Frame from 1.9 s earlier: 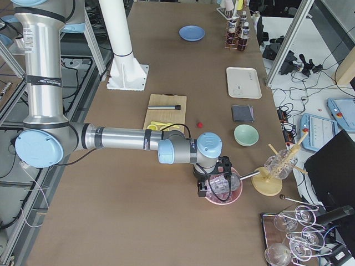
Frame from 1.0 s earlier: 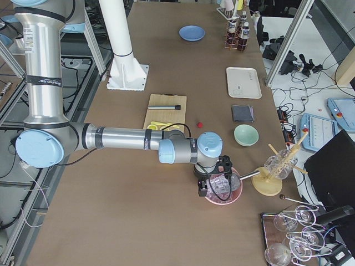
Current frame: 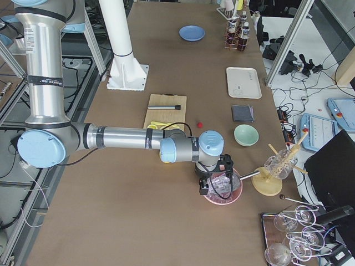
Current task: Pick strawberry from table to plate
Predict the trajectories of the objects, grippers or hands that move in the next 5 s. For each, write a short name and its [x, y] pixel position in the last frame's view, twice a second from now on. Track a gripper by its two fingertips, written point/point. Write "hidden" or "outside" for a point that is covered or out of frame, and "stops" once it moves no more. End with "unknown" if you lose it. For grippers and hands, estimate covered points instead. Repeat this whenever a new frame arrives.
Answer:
blue plate: [192, 33] [192, 33] [192, 33] [192, 33] [192, 33] [193, 34] [194, 38] [196, 48] [198, 58] [198, 64] [197, 67]
robot's left gripper: outside [196, 5]/[195, 8] [198, 18]/[197, 21] [197, 25]/[197, 28] [195, 28]/[195, 30] [194, 29]/[194, 30] [195, 30]/[195, 30] [200, 37]/[200, 37] [197, 51]/[197, 51] [193, 60]/[193, 60] [192, 62]/[193, 62]
robot's right gripper: [200, 172]/[202, 191] [200, 171]/[202, 190] [200, 168]/[202, 187] [200, 161]/[203, 180] [199, 161]/[203, 179] [199, 161]/[203, 179] [204, 154]/[207, 171] [208, 132]/[210, 147] [203, 119]/[205, 131] [198, 116]/[200, 127] [198, 120]/[199, 130]

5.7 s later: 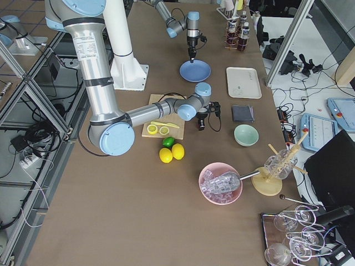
robot's left gripper: [191, 64]/[191, 64] [192, 60]/[194, 62] [194, 50]/[197, 52] [196, 39]/[198, 42] [196, 30]/[198, 32] [195, 29]/[197, 32] [195, 29]/[197, 32] [196, 28]/[198, 31] [202, 20]/[203, 22] [207, 2]/[207, 5] outside
robot's right gripper: [199, 123]/[200, 130] [200, 122]/[200, 127] [202, 103]/[202, 107] [195, 76]/[194, 80] [191, 68]/[191, 71] [194, 70]/[193, 73] [193, 72]/[193, 75] [194, 67]/[193, 74] [202, 66]/[201, 76] [217, 92]/[220, 105] [225, 127]/[231, 143]

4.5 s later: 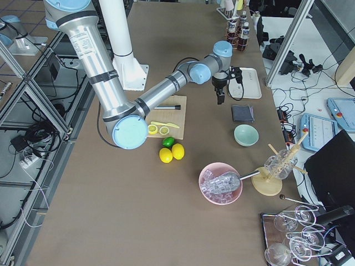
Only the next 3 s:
robot's left gripper: [207, 2]/[207, 5] outside outside outside outside outside outside
robot's right gripper: [216, 91]/[219, 104] [225, 126]/[231, 142] [222, 150]/[228, 169] [214, 161]/[218, 180] [213, 165]/[218, 185] [215, 163]/[219, 182] [214, 161]/[220, 180]

